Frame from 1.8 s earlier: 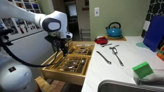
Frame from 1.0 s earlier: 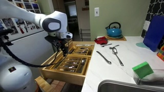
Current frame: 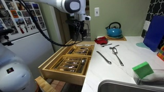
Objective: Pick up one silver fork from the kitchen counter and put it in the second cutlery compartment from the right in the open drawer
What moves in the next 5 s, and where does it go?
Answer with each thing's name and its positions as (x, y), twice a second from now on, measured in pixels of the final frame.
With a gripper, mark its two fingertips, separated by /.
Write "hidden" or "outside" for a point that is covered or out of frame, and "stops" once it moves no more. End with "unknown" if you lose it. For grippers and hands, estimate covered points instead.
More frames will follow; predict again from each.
gripper: (83, 40)/(77, 37) (94, 39)/(88, 37) (96, 38)/(90, 37) (96, 38)/(89, 37) (98, 38)/(92, 37) (104, 41)/(98, 39) (106, 44)/(100, 41) (107, 46)/(102, 43) (108, 47)/(103, 44) (107, 47)/(105, 46) (106, 46)/(106, 45)

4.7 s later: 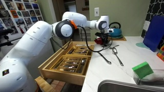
silver fork: (106, 45) (104, 43) (102, 40) (96, 38) (87, 40) (82, 42) (80, 45) (78, 47) (76, 54) (74, 58) (73, 60)
gripper: (106, 46)/(105, 46) (107, 44)/(106, 44) (105, 40)/(105, 40) (97, 38)/(96, 38) (86, 41)/(86, 41) (83, 42)/(82, 42) (82, 42)/(82, 42) (78, 47)/(78, 47) (76, 54)/(75, 54) (74, 57)/(74, 58) (74, 59)/(73, 59)

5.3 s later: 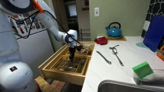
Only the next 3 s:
silver fork: (72, 62) (72, 64) (71, 65) stops
gripper: (72, 61)/(72, 62) (72, 64)/(71, 64) (72, 65)/(72, 65) (72, 64)/(71, 65) (74, 60)/(72, 62) (76, 53)/(74, 55) (72, 48)/(66, 51)

